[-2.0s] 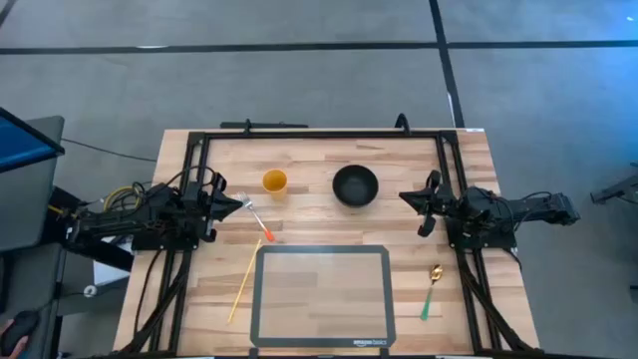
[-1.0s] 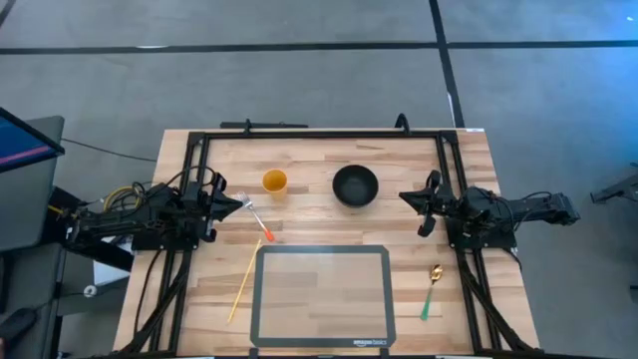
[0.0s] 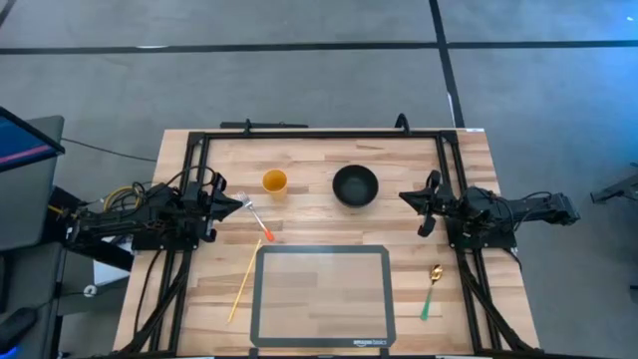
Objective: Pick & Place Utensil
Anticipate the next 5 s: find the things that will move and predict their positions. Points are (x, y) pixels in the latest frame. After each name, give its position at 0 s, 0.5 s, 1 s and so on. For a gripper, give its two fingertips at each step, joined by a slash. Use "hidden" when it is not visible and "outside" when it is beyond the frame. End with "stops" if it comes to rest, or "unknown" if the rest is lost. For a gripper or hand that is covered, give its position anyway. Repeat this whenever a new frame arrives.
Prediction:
robot's left gripper: (243, 204)/(242, 205) (243, 204)/(242, 205) (243, 204)/(242, 205) (243, 204)/(242, 205) (243, 204)/(242, 205) (243, 204)/(242, 205) (241, 202)/(241, 203) (237, 196)/(236, 200) (252, 200)/(250, 207) (254, 194)/(253, 201) (262, 194)/(261, 201)
robot's right gripper: (399, 194)/(399, 194) (399, 194)/(399, 194) (399, 194)/(399, 194) (399, 194)/(399, 194) (399, 194)/(399, 194) (399, 194)/(399, 194) (399, 194)/(399, 194) (402, 190)/(402, 190) (409, 174)/(409, 174) (412, 184)/(412, 180) (370, 211)/(371, 201)

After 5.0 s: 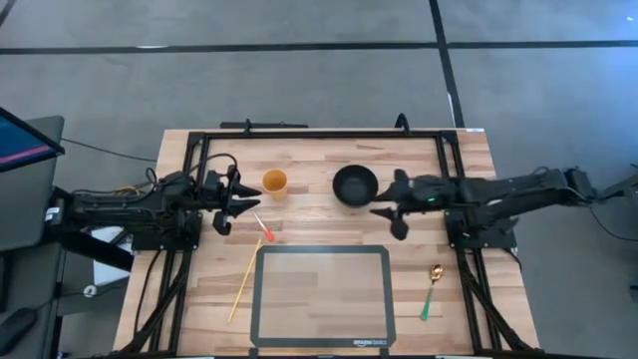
black bowl: (355, 186) (355, 186) (350, 187) (345, 187) (329, 238) (325, 267) (322, 295) (322, 302) stops
robot's left gripper: (262, 194)/(261, 201) (262, 194)/(261, 201) (262, 194)/(261, 201) (262, 194)/(261, 201) (262, 194)/(261, 201) (262, 194)/(261, 201) (262, 194)/(261, 201) (262, 194)/(261, 201) (265, 195)/(264, 202) (269, 197)/(268, 204) (278, 217)/(276, 223)
robot's right gripper: (370, 211)/(371, 201) (351, 213)/(353, 202) (346, 209)/(347, 203) (337, 211)/(337, 211) (331, 269)/(331, 269) (338, 326)/(338, 326) (334, 328)/(333, 326) (335, 332)/(331, 324) (374, 298)/(370, 292) (377, 254)/(375, 248) (368, 235)/(367, 229)

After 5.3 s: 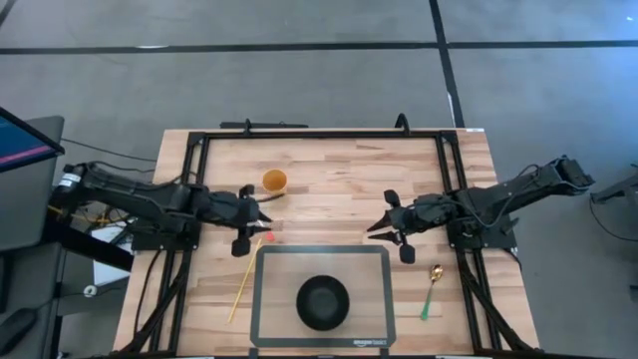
fork with orange handle: (256, 216) (257, 216) (257, 215) (257, 214) (255, 214) (269, 232) (286, 254) (307, 279) (327, 304) stops
robot's left gripper: (271, 222)/(270, 229) (257, 221)/(257, 229) (256, 214)/(256, 222) (260, 210)/(259, 218) (256, 212)/(256, 219) (259, 230)/(259, 231) (294, 235)/(294, 235) (327, 286)/(327, 287) (337, 310)/(336, 311) (332, 305)/(332, 306) (331, 305)/(331, 306)
robot's right gripper: (369, 237)/(367, 232) (367, 236)/(366, 230) (365, 231)/(364, 226) (365, 231)/(364, 225) (365, 231)/(364, 225) (365, 231)/(364, 225) (365, 231)/(364, 225) (367, 232)/(366, 227) (374, 245)/(374, 245) (369, 267)/(369, 267) (355, 281)/(355, 281)

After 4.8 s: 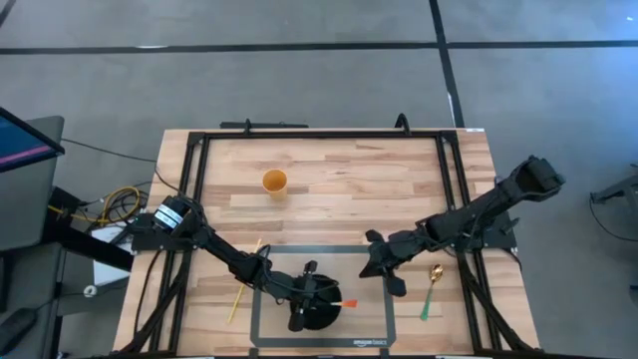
robot's left gripper: (331, 305)/(331, 306) (331, 305)/(331, 306) (331, 305)/(331, 306) (332, 304)/(331, 306) (332, 304)/(331, 306) (332, 304)/(332, 306) (332, 303)/(331, 307) (334, 297)/(334, 302) (334, 298)/(333, 303) (335, 292)/(334, 298) (335, 284)/(334, 290)
robot's right gripper: (360, 277)/(360, 277) (351, 288)/(351, 288) (349, 295)/(349, 295) (349, 294)/(349, 294) (349, 307)/(349, 307) (343, 304)/(343, 304) (343, 303)/(343, 303) (344, 303)/(344, 303) (349, 301)/(349, 301) (373, 285)/(373, 285) (427, 288)/(427, 288)

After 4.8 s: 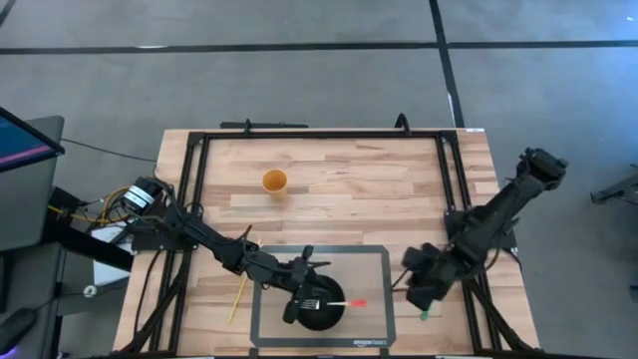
robot's left gripper: (334, 290)/(332, 296) (338, 274)/(337, 280) (340, 265)/(340, 270) (340, 264)/(340, 270) (340, 264)/(340, 270) (340, 264)/(340, 270) (340, 265)/(340, 271) (340, 265)/(340, 271) (340, 265)/(340, 271) (339, 271)/(339, 277) (339, 272)/(338, 278)
robot's right gripper: (406, 284)/(406, 284) (439, 294)/(439, 294) (438, 297)/(439, 297) (428, 294)/(434, 291) (427, 292)/(432, 290) (424, 294)/(430, 292) (418, 290)/(424, 289) (415, 287)/(421, 286) (426, 290)/(431, 288) (415, 289)/(421, 288) (417, 282)/(423, 281)

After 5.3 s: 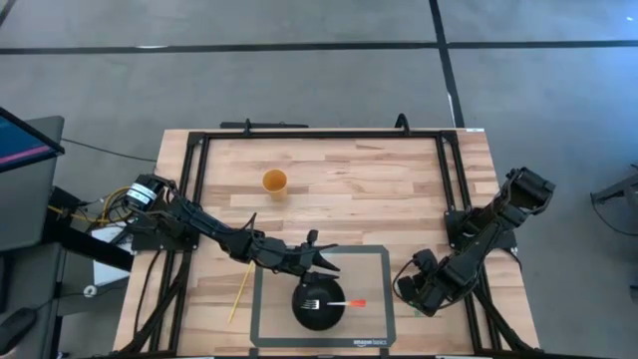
gold spoon with green handle: (421, 287) hidden hidden (416, 286) (409, 293) (387, 301) (355, 307) (331, 332) (325, 328) (328, 317) (332, 314)
robot's left gripper: (339, 272)/(338, 278) (339, 272)/(338, 278) (339, 272)/(338, 278) (338, 273)/(337, 279) (330, 289)/(330, 291) (315, 306)/(315, 306) (291, 304)/(291, 304) stops
robot's right gripper: (418, 282)/(422, 281) (417, 283)/(418, 282) (418, 287)/(421, 284) (423, 288)/(424, 286) (416, 291)/(417, 291) (412, 288)/(412, 288) (367, 315)/(367, 315) (333, 340)/(333, 340) (326, 333)/(326, 333) (328, 322)/(328, 322) (332, 315)/(332, 315)

